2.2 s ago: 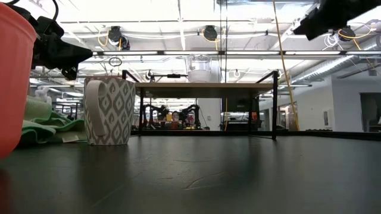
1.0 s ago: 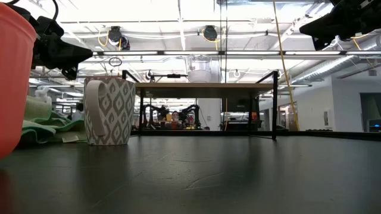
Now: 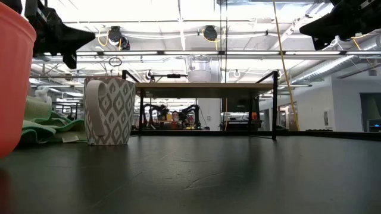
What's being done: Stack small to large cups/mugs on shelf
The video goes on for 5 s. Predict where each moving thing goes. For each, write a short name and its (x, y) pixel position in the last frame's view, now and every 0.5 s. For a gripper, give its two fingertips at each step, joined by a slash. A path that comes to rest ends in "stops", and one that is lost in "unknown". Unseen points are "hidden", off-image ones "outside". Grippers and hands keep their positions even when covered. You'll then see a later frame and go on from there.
left gripper: (95, 37)/(93, 34) (107, 34)/(106, 32) (119, 32)/(118, 30) (132, 30)/(130, 28) (145, 24)/(143, 22) (159, 17)/(157, 16) (170, 14)/(168, 12) (169, 20)/(168, 18) (172, 22)/(171, 20) (190, 27)/(189, 25) (202, 30)/(201, 28)

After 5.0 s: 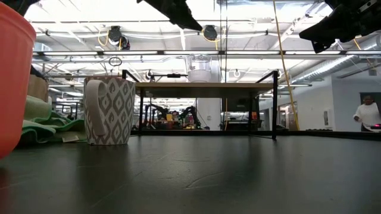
left gripper: (202, 30)/(201, 28) (196, 40)/(198, 37) (191, 42)/(196, 41) (187, 43)/(194, 44) (186, 45)/(194, 45) (187, 54)/(195, 53) (187, 56)/(195, 55) (186, 58)/(195, 57) (188, 59)/(194, 57) (190, 59)/(194, 58) (186, 60)/(188, 58)

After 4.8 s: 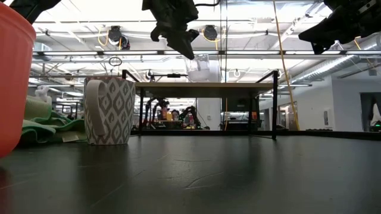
clear glass cup: (198, 68) (185, 68) (172, 62) (164, 65) (160, 66) (155, 64) (152, 55) (151, 59) (148, 63) stops
left gripper: (191, 59)/(193, 58) (179, 57)/(181, 56) (167, 49)/(169, 48) (159, 52)/(161, 50) (156, 52)/(158, 51) (150, 49)/(153, 48) (145, 42)/(148, 40) (146, 48)/(148, 47) (143, 51)/(145, 49) (142, 54)/(144, 52) (142, 53)/(144, 52)

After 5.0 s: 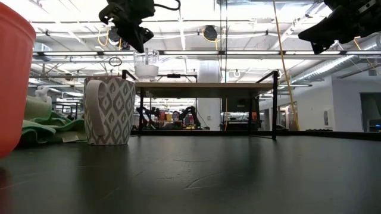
left gripper: (142, 53)/(144, 52) (141, 55)/(143, 53) (140, 56)/(143, 55) (140, 57)/(142, 55) (140, 57)/(142, 55) (141, 60)/(143, 58) (142, 65)/(144, 63) (143, 63)/(145, 61) (143, 61)/(146, 60) (145, 57)/(148, 56) (145, 57)/(148, 56)

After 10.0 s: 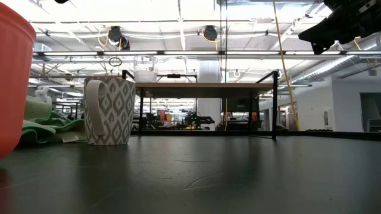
red plastic cup: (11, 80) (11, 80) (11, 80) (11, 80) (11, 80) (10, 79) (8, 78) (5, 74) (4, 62) (23, 35) (40, 7)
left gripper: outside outside outside (1, 40)/(27, 51) (0, 47)/(17, 56) (0, 49)/(12, 56) (0, 50)/(7, 56) (0, 51)/(4, 57) (0, 51)/(2, 58) outside outside

